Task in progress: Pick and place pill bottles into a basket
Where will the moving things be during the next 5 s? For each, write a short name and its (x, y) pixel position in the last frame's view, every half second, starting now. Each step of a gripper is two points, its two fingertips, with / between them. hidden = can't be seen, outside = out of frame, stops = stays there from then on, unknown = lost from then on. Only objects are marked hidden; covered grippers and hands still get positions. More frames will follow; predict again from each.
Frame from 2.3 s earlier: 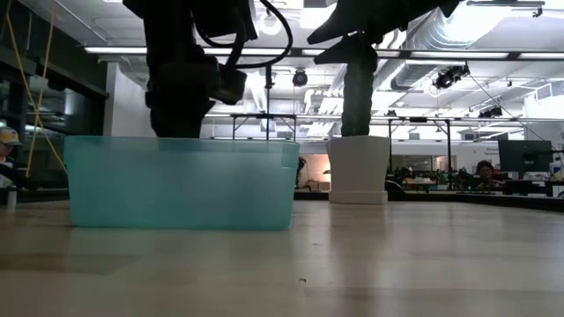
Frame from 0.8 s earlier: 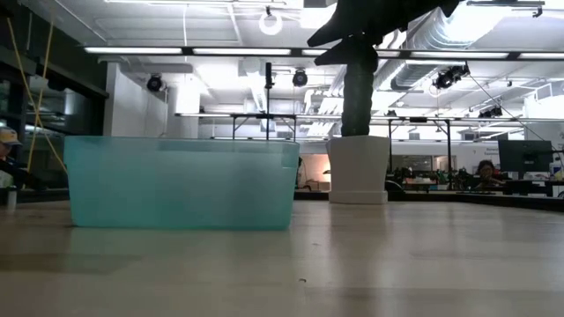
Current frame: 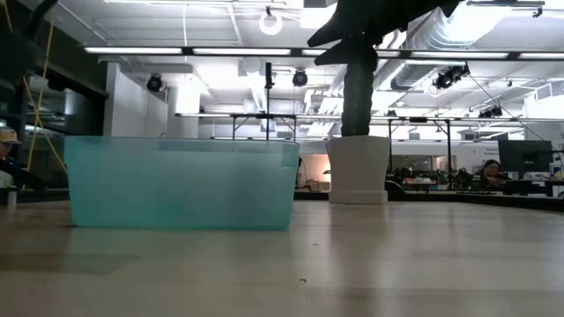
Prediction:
white pill bottle: hidden hidden hidden hidden hidden (152, 67) (179, 107) (162, 140) hidden hidden hidden
robot's left gripper: outside outside outside outside (10, 74)/outside (176, 94)/(168, 75) (182, 140)/(179, 127) (155, 172)/(148, 166) (154, 172)/(147, 166) (152, 172)/(143, 162) (221, 92)/(221, 79)

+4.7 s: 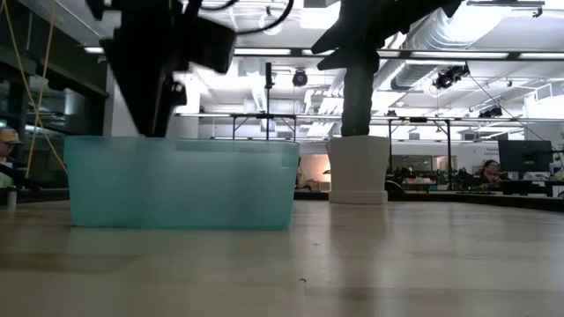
robot's left gripper: (158, 151)/(150, 138) (267, 53)/(271, 39) (224, 33)/(224, 30) (159, 42)/(158, 41) (145, 49)/(144, 47) (143, 62)/(142, 60) (145, 70)/(144, 68) (145, 76)/(143, 75) stops
robot's right gripper: (311, 52)/(316, 66) (311, 51)/(316, 66) (308, 44)/(312, 59) (303, 34)/(306, 50) (366, 34)/(365, 35) (434, 22)/(434, 22) (446, 27)/(445, 27) (437, 45)/(437, 45) (430, 63)/(430, 63) (424, 74)/(424, 74) (424, 75)/(424, 75)

